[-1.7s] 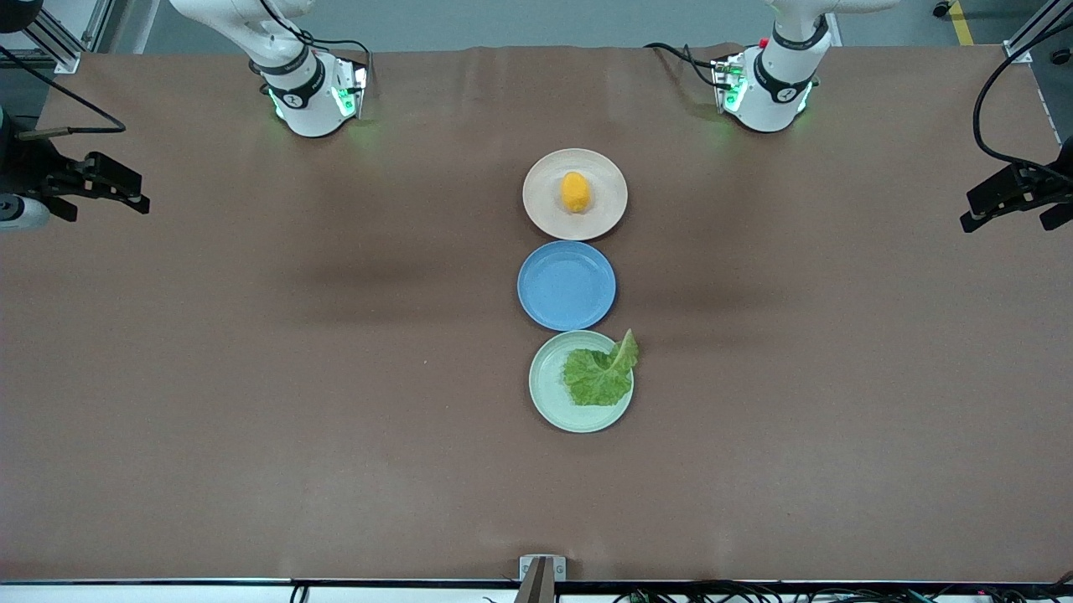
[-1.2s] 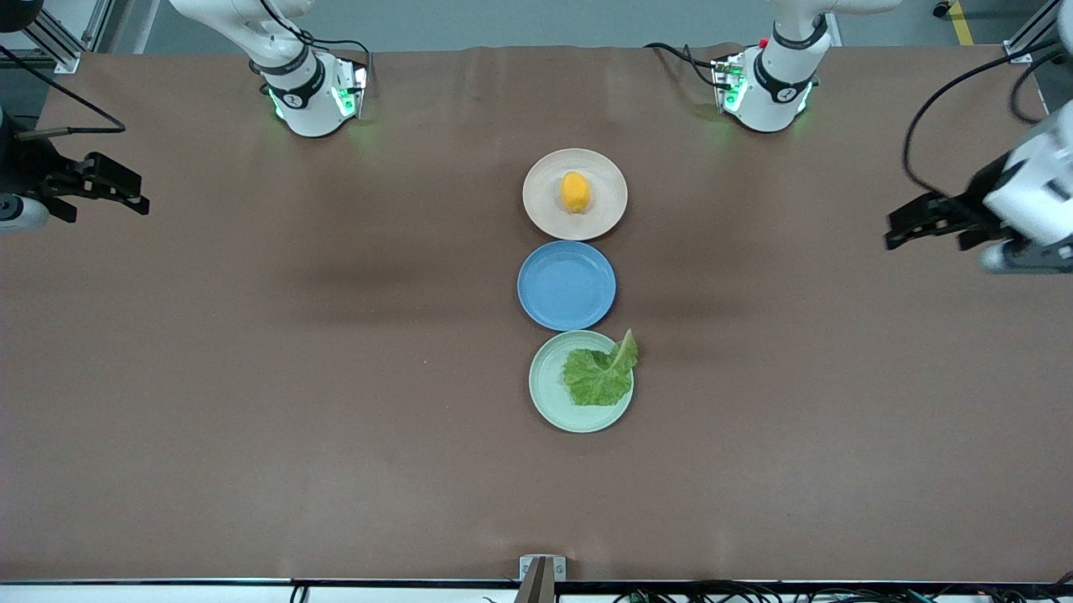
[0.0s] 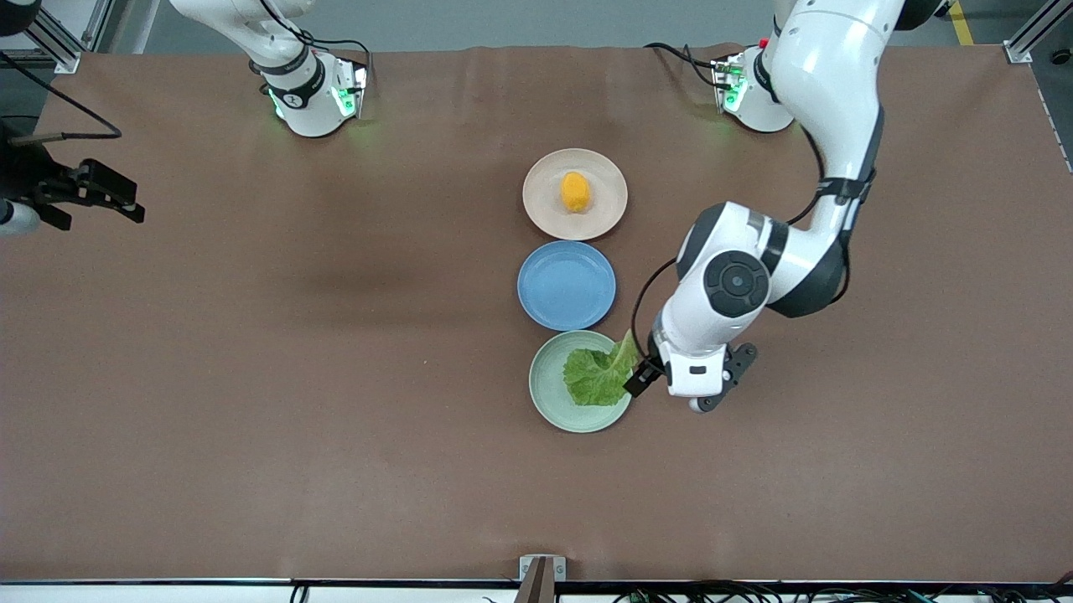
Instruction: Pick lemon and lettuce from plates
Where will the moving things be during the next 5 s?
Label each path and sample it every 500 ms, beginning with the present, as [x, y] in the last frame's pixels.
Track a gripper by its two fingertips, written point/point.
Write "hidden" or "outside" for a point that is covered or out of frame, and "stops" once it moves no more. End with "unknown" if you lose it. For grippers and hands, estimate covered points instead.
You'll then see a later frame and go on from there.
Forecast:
yellow lemon: [575, 191] [575, 191] [575, 191] [575, 191] [575, 191] [575, 191] [575, 191] [574, 195] [567, 204] [516, 225] [384, 278]
green lettuce leaf: [600, 372] [600, 372] [600, 372] [600, 372] [600, 372] [600, 372] [598, 377] [597, 380] [618, 372] [710, 351] [737, 331]
robot's left gripper: [635, 385]/[667, 349] [596, 402]/[608, 358] [587, 394]/[598, 351] [581, 386]/[593, 345] [582, 384]/[594, 345] [584, 379]/[592, 351] [585, 372]/[588, 361] [580, 370]/[581, 367] [598, 363]/[599, 360] [704, 338]/[705, 334] [731, 316]/[732, 313]
robot's right gripper: [73, 224]/[141, 217] [128, 269]/[188, 261] [243, 245]/[299, 242] [417, 200]/[473, 201] [519, 174]/[568, 176] [557, 176]/[599, 179] [562, 184]/[602, 188] [560, 192]/[599, 196] [558, 199]/[585, 202] [501, 222]/[533, 227] [359, 279]/[392, 282]

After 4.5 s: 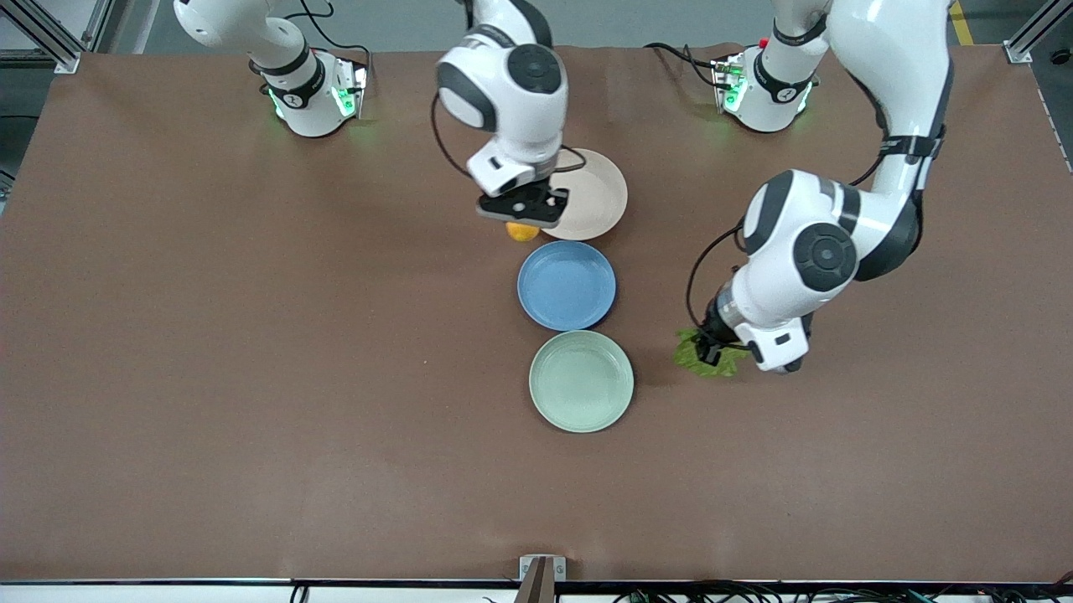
yellow lemon: [523, 223] [391, 276] [309, 309] [297, 315] [303, 311] [307, 306] stops
green lettuce leaf: [709, 352] [736, 332] [754, 320] [759, 322] [754, 319] [741, 315] stops
robot's left gripper: [699, 340]/[700, 337] [731, 317]/[732, 313] [743, 311]/[745, 308] [746, 314]/[749, 308] [756, 345]/[772, 313] [757, 350]/[779, 316] [782, 309]/[825, 288] [841, 261]/[891, 247] [887, 222]/[949, 216] [912, 245]/[979, 241] [924, 250]/[992, 245]
robot's right gripper: [506, 220]/[538, 225] [366, 275]/[399, 279] [280, 309]/[312, 310] [283, 311]/[312, 311] [289, 311]/[317, 309] [293, 306]/[321, 304] [291, 301]/[325, 297] [282, 307]/[324, 302] [224, 313]/[274, 309] [147, 320]/[203, 314] [88, 314]/[148, 311]

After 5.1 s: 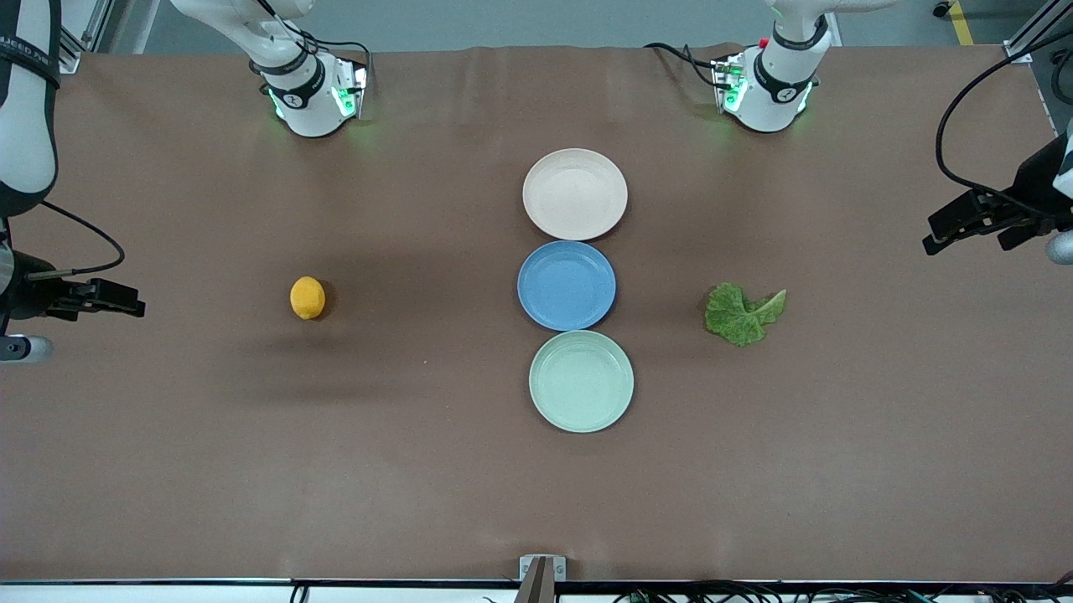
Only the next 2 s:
robot's right gripper: [79, 314]/[140, 311] [80, 316]/[142, 312] [94, 302]/[155, 302] [74, 270]/[138, 270] [86, 246]/[149, 244]

